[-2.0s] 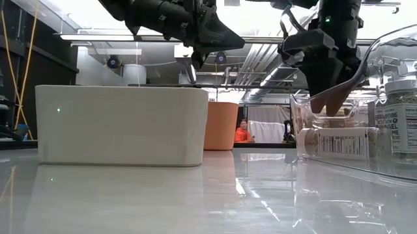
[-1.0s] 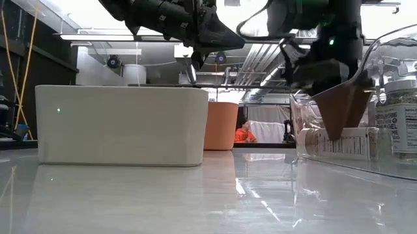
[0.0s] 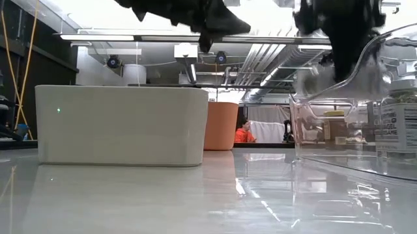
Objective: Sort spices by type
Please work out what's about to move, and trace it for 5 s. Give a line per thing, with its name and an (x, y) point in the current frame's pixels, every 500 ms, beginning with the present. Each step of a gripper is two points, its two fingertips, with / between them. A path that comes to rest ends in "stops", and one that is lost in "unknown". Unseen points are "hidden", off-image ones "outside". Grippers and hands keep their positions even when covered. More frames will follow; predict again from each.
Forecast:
white-lidded bagel seasoning jar: (338, 79) (304, 38) (283, 18) (276, 11) (271, 1) (265, 9) (269, 23) (317, 36) (325, 83) (306, 109) (308, 113)
white-lidded bagel seasoning jar: (402, 122) (401, 122) (401, 122) (401, 122) (401, 122) (401, 122) (401, 122) (401, 122) (399, 122) (389, 122) (381, 122)
clear plastic bin: (368, 117) (368, 117) (368, 117) (368, 117) (368, 117) (368, 117) (368, 117) (368, 117) (367, 117) (362, 116) (358, 116)
robot's left gripper: (251, 27)/(251, 27) (255, 14)/outside (256, 10)/outside (256, 11)/outside (257, 2)/outside outside (255, 10)/outside (327, 13)/outside (316, 67)/(324, 61) (305, 88)/(312, 82) (307, 91)/(318, 81)
robot's right gripper: (339, 81)/(345, 86) (296, 22)/(300, 36) (282, 14)/(284, 29) outside/(277, 14) outside/(269, 4) outside/(267, 6) (316, 11)/(319, 32) (386, 43)/(400, 50) outside outside outside

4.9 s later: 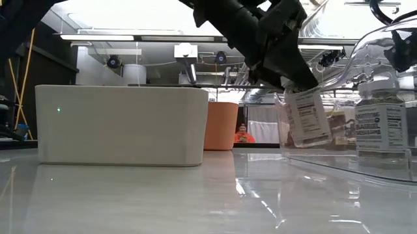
white-lidded bagel seasoning jar: (307, 112) (312, 117) (314, 119) (313, 119) stops
white-lidded bagel seasoning jar: (381, 122) (379, 122) (378, 122) (378, 122) (378, 122) (377, 122) (374, 121) (356, 121) (339, 121) stops
white rectangular bin: (121, 125) (121, 125) (121, 125) (121, 125) (121, 125) (121, 125) (121, 125) (121, 125) (123, 125) (128, 125) (132, 125)
robot's left gripper: (305, 92)/(314, 84) (308, 89)/(321, 77) (260, 49)/(266, 36) (229, 39)/(230, 38) (248, 68)/(248, 68) (260, 88)/(260, 88) (263, 83)/(263, 83) (263, 85)/(263, 85) (269, 104)/(269, 104) (277, 112)/(277, 112) (261, 95)/(261, 95)
robot's right gripper: outside outside outside outside (408, 86)/(408, 86) (406, 94)/(406, 94) (399, 101)/(399, 101) (376, 110)/(376, 110) (355, 109)/(355, 109) (353, 109)/(353, 109) (362, 99)/(362, 99)

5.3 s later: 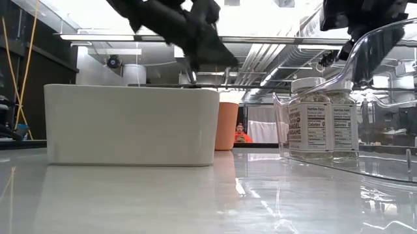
robot's left gripper: (236, 62)/(236, 62) (143, 74)/(144, 74) (112, 90)/(128, 88) (92, 99)/(112, 101) (91, 113)/(112, 115) (83, 123)/(106, 125) (92, 124)/(105, 125) (140, 70)/(149, 68) (172, 102)/(174, 103) (166, 122)/(168, 124) (165, 122)/(169, 124)
robot's right gripper: (358, 83)/(358, 83) (323, 68)/(323, 68) (317, 68)/(317, 68) (314, 67)/(314, 67) (313, 67)/(313, 67) (313, 67)/(313, 67) (313, 67)/(313, 67) (313, 67)/(313, 67) (313, 67)/(313, 67) (309, 64)/(309, 64) (306, 62)/(306, 62)

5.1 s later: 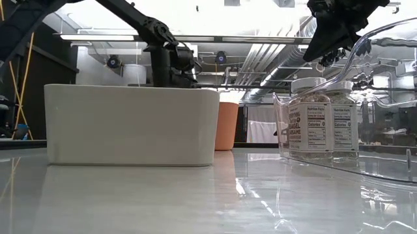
yellow-capped brown spice bottle: hidden hidden hidden hidden hidden hidden hidden hidden hidden (240, 79) (222, 103)
robot's left gripper: (165, 118)/(168, 120) (179, 76)/(188, 71) (183, 50)/(184, 50) (197, 18)/(197, 18) (175, 1)/outside (158, 8)/(160, 2) (158, 15)/(164, 2) (157, 15)/(164, 2) (154, 19)/(162, 8) stops
robot's right gripper: (306, 62)/(306, 62) (297, 71)/(297, 71) (334, 95)/(334, 95) (339, 102)/(339, 102) (323, 102)/(326, 102) (319, 106)/(343, 108) (319, 123)/(343, 122) (325, 131)/(342, 128) (279, 74)/(291, 78) (213, 71)/(221, 76) (214, 108)/(221, 109)

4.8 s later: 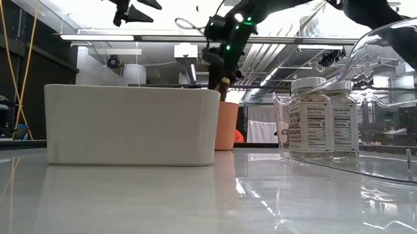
yellow-capped brown spice bottle: (221, 95) (224, 113) hidden hidden hidden hidden hidden hidden hidden hidden hidden
robot's left gripper: (154, 21)/(161, 10) (154, 21)/(161, 10) (154, 21)/(161, 10) (153, 23)/(161, 12) (153, 24)/(160, 13) (154, 24)/(161, 13) (155, 24)/(162, 12) outside outside outside outside
robot's right gripper: (210, 93)/(218, 96) (215, 114)/(221, 114) (217, 115)/(221, 114) (217, 115)/(222, 114) (225, 90)/(232, 93) (250, 69)/(254, 76) (339, 44)/(352, 57) (413, 2)/(398, 34) outside outside outside

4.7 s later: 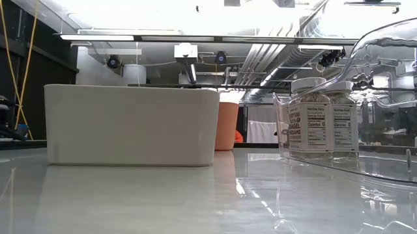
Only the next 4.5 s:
yellow-capped brown spice bottle: hidden hidden hidden hidden hidden hidden hidden hidden (219, 91) (223, 110)
robot's left gripper: outside outside outside outside outside outside outside (148, 13)/outside (158, 30)/(168, 14) (171, 79)/(181, 69)
robot's right gripper: outside outside outside outside outside outside outside (217, 28)/(228, 35) (215, 90)/(223, 93) (219, 106)/(228, 110)

